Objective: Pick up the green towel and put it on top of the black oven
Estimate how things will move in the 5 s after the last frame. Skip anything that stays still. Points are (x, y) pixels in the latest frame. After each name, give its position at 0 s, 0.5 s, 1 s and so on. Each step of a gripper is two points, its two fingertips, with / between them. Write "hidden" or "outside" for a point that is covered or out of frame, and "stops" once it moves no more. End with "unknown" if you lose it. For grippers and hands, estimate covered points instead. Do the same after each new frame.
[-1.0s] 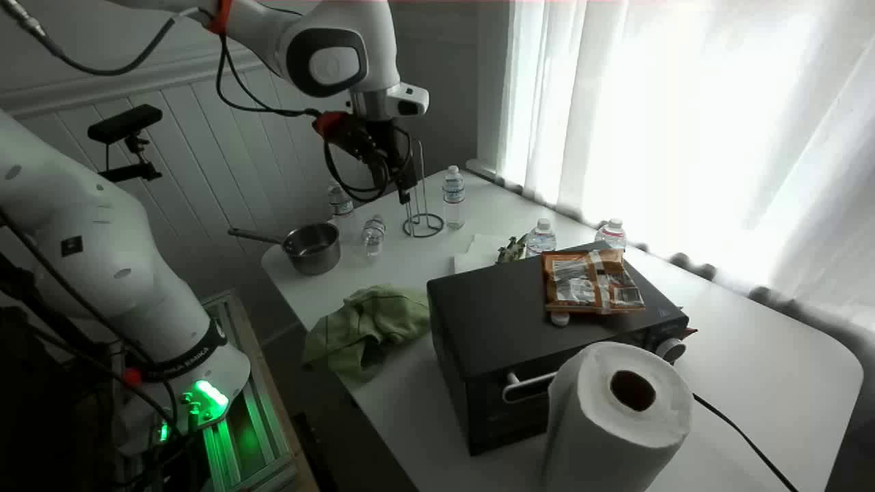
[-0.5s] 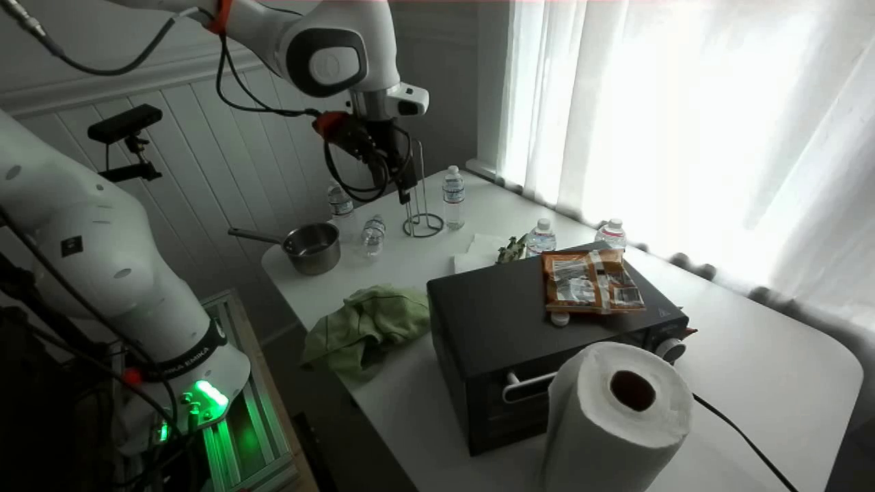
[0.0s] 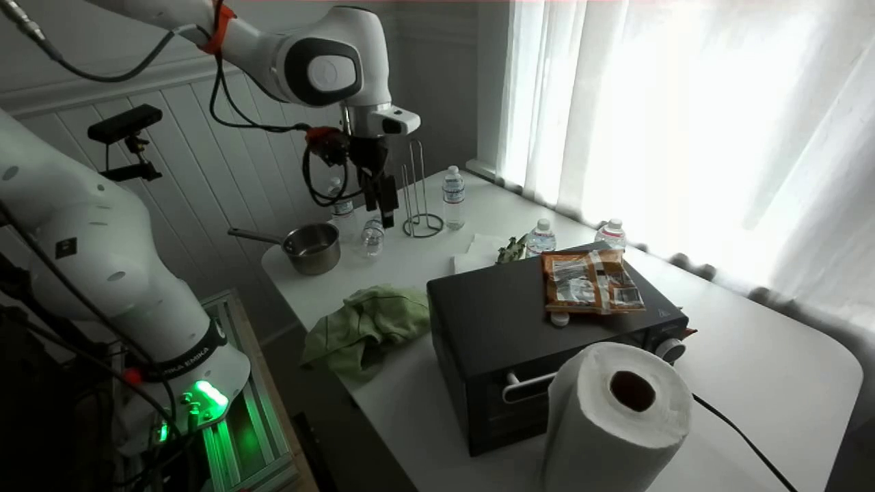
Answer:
green towel: (366, 328) (366, 328) (366, 328) (366, 328) (366, 328) (371, 318) (376, 308) (385, 289) (408, 229) (415, 221) (428, 198)
gripper: (390, 225)/(375, 210) (370, 262)/(362, 244) (385, 279)/(377, 258) (382, 302)/(376, 279) (380, 318)/(377, 300) (386, 306)/(385, 301) (390, 285)/(390, 283) (399, 235)/(398, 234) (394, 175)/(393, 173) (393, 177)/(392, 175) (411, 139)/(410, 138)

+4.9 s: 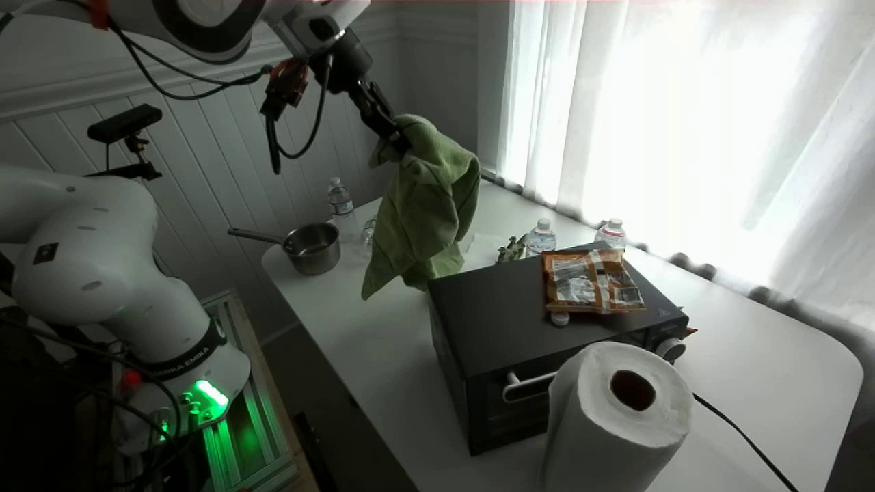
green towel: (422, 204) (462, 164) (514, 165) (525, 220) (526, 273) (525, 293) (524, 295) stops
gripper: (407, 148)/(407, 146) (441, 95)/(441, 93) (493, 93)/(494, 91) (514, 163)/(515, 161) (503, 235)/(505, 233) (486, 278)/(487, 277) (488, 298)/(489, 296) (489, 284)/(490, 270) (488, 220)/(487, 198) (482, 178)/(473, 155) (471, 166)/(457, 144)

